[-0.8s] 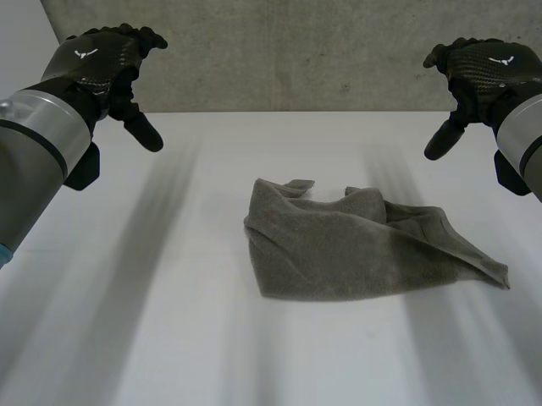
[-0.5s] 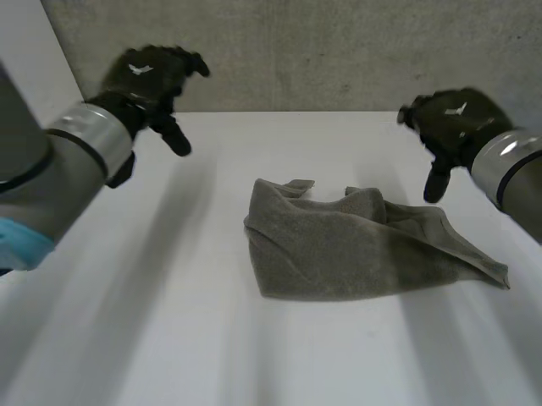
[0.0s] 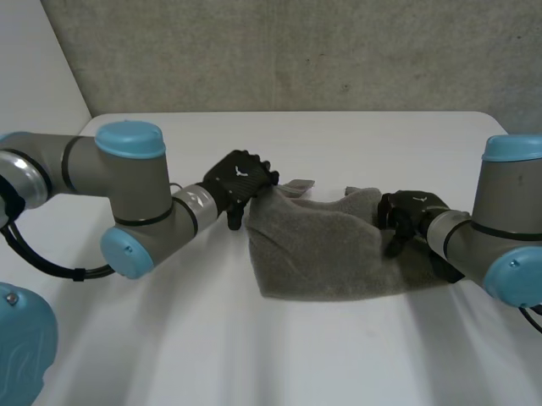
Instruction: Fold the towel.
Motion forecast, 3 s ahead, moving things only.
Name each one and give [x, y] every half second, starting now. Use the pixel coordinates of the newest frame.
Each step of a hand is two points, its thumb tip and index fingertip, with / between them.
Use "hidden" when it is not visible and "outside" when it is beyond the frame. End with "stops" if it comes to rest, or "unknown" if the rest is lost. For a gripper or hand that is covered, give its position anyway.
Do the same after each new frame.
gray towel: [356, 243] [322, 130] [281, 153] [261, 196] [262, 216] [280, 229] [311, 228]
left robot hand: [235, 227]/[275, 180] [204, 71]/[220, 53] [185, 157]/[191, 144] [176, 211]/[182, 195] [149, 179]/[159, 168] [196, 233]/[228, 178] [258, 256]/[297, 181]
right robot hand: [390, 254]/[382, 224] [427, 86]/[418, 69] [406, 185]/[373, 142] [336, 275]/[302, 207] [337, 214]/[322, 177] [365, 209]/[354, 192] [386, 198]/[370, 182]

